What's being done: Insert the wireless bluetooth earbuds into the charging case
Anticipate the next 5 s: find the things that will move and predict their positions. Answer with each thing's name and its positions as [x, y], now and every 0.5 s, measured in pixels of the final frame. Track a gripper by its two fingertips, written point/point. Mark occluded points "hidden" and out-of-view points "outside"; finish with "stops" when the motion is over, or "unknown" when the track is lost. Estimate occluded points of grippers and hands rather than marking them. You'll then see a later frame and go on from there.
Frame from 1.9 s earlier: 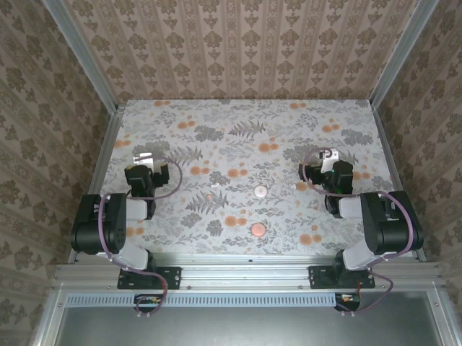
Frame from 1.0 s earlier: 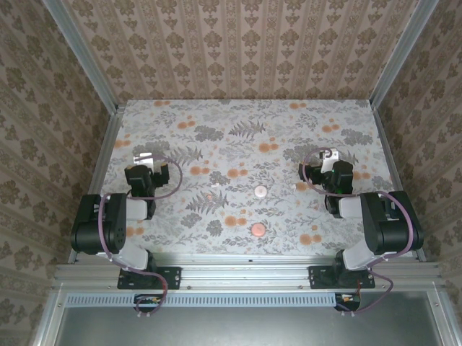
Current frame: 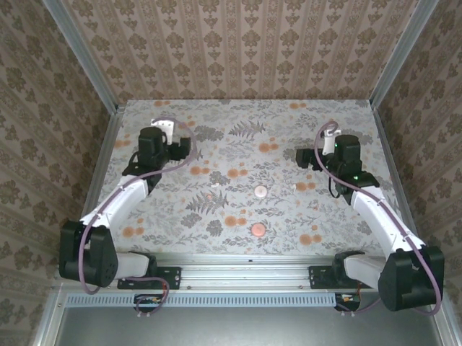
white round charging case: [261, 192] [261, 192] [261, 192] [261, 192] [261, 192] [261, 192] [252, 186] [240, 185] [229, 184] [225, 184] [222, 185]
robot's left gripper: [162, 136]/[185, 139] [185, 178]/[204, 177] [179, 196]/[197, 194] [179, 199]/[196, 196] [179, 202]/[196, 199] [179, 203]/[196, 200] [193, 192]/[207, 195] [213, 188]/[224, 201] [220, 183]/[230, 199] [218, 181]/[228, 194] [216, 179]/[225, 189]
robot's right gripper: [300, 151]/[326, 149] [283, 187]/[303, 183] [261, 192]/[279, 189] [254, 192]/[272, 188] [253, 191]/[267, 188] [256, 192]/[266, 190] [247, 183]/[257, 184] [234, 174]/[240, 175] [226, 180]/[232, 180] [223, 179]/[227, 180] [221, 180]/[226, 181]

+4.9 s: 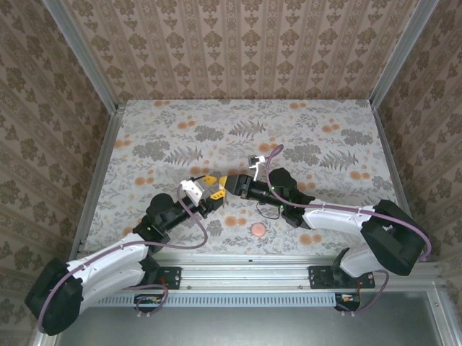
white round charging case: [222, 185] [221, 185] [220, 185] [221, 182] [225, 184] [231, 189] [238, 194] [240, 196] [242, 196] [244, 200] [247, 205]
robot's left gripper: [217, 180]/[225, 190] [217, 181]/[225, 190] [219, 182]/[225, 190] [222, 185]/[225, 190] [224, 185]/[226, 189] [235, 192]/[236, 196] [238, 196]/[239, 201] [238, 196]/[239, 204] [241, 198]/[241, 202] [242, 193]/[243, 207] [243, 196]/[244, 213]
robot's right gripper: [221, 180]/[226, 181] [220, 180]/[224, 181] [219, 181]/[224, 182] [219, 181]/[225, 182] [251, 176]/[260, 168] [251, 202]/[254, 185] [244, 199]/[243, 190] [245, 198]/[245, 194] [246, 202]/[245, 192] [248, 199]/[248, 195] [252, 206]/[251, 203]

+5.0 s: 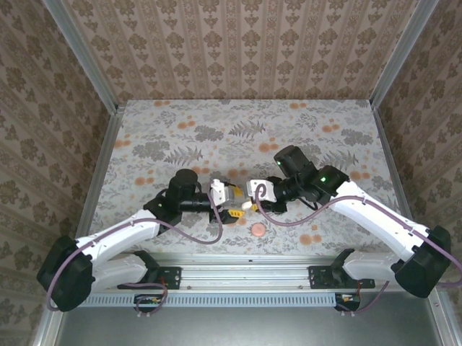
white round charging case: [247, 205] [247, 205] [247, 205] [248, 203] [250, 200] [240, 191] [223, 177] [191, 163] [168, 164] [159, 167] [157, 168]
robot's left gripper: [243, 196]/[244, 213] [246, 203]/[246, 213] [247, 206]/[247, 211] [248, 204]/[248, 209] [248, 202]/[248, 206] [247, 203]/[247, 207] [226, 183]/[228, 186] [190, 165]/[193, 166] [172, 170]/[175, 170] [166, 172]/[169, 172] [162, 173]/[166, 173]
robot's right gripper: [252, 206]/[251, 203] [250, 208]/[249, 204] [250, 211]/[248, 198] [252, 208]/[253, 193] [257, 199]/[258, 186] [256, 193]/[258, 179] [254, 175]/[260, 165] [255, 168]/[265, 167] [238, 181]/[249, 187] [224, 180]/[232, 188] [216, 178]/[222, 187]

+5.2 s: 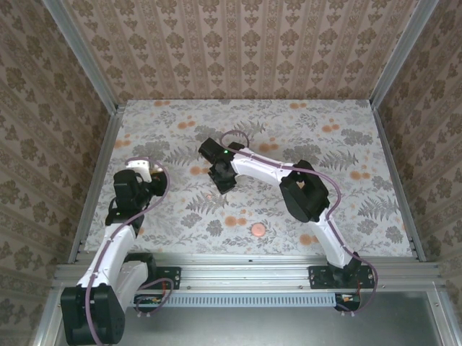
white round charging case: [156, 168] [154, 168] [154, 168] [154, 168] [159, 169] [187, 171] [219, 176] [227, 177] stops
white earbud: [215, 185] [215, 185] [215, 185] hidden hidden hidden hidden hidden [236, 168] [237, 173] [233, 177]
robot's left gripper: [161, 172]/[164, 172] [160, 172]/[163, 172] [160, 172]/[164, 172] [160, 172]/[164, 172] [163, 174]/[166, 174] [188, 176]/[191, 177] [218, 178]/[220, 181] [225, 181]/[225, 184] [227, 181]/[228, 184] stops
robot's right gripper: [217, 180]/[223, 189] [217, 179]/[221, 186] [217, 181]/[220, 187] [215, 182]/[217, 186] [217, 185]/[219, 188] [236, 172]/[239, 175] [251, 163]/[254, 164] [248, 163]/[252, 162] [236, 168]/[239, 166] [239, 170]/[241, 168] [233, 177]/[235, 174]

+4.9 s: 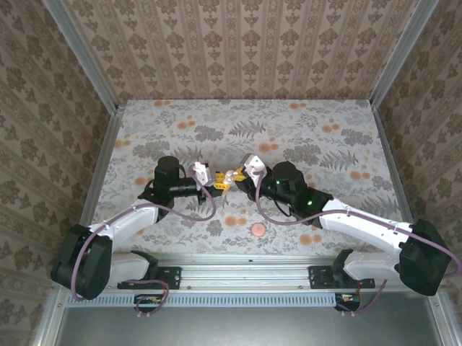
white earbud: [233, 177] [232, 179] [233, 180] [233, 180] [234, 181] [236, 182] [237, 182] [237, 182] stops
robot's right gripper: [234, 176]/[236, 173] [232, 178]/[234, 175] [231, 180]/[233, 177] [233, 181]/[235, 178] [235, 180]/[237, 177] [238, 182]/[240, 178] [240, 182]/[241, 179] [242, 184]/[243, 180] [245, 187]/[246, 183] stops

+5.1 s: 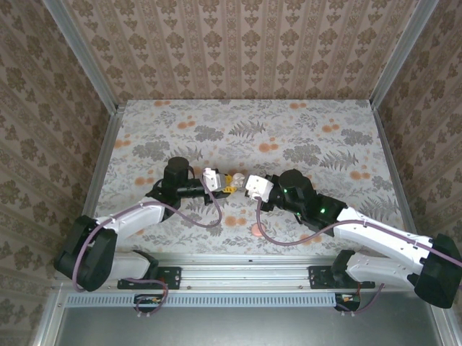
robot's left gripper: [235, 183]/[236, 187] [236, 183]/[236, 187] [236, 183]/[237, 188] [236, 183]/[236, 187] [237, 185]/[237, 189] [237, 185]/[237, 189] [237, 184]/[237, 188] [237, 185]/[237, 189] [237, 184]/[237, 188] [239, 179]/[240, 183] [243, 179]/[244, 183]
robot's right gripper: [246, 186]/[247, 183] [244, 186]/[245, 182] [244, 187]/[245, 184] [244, 186]/[245, 183] [244, 184]/[246, 181] [244, 185]/[246, 181] [245, 186]/[246, 183] [244, 186]/[245, 183] [243, 186]/[244, 182] [244, 181]/[245, 177] [244, 177]/[246, 173]

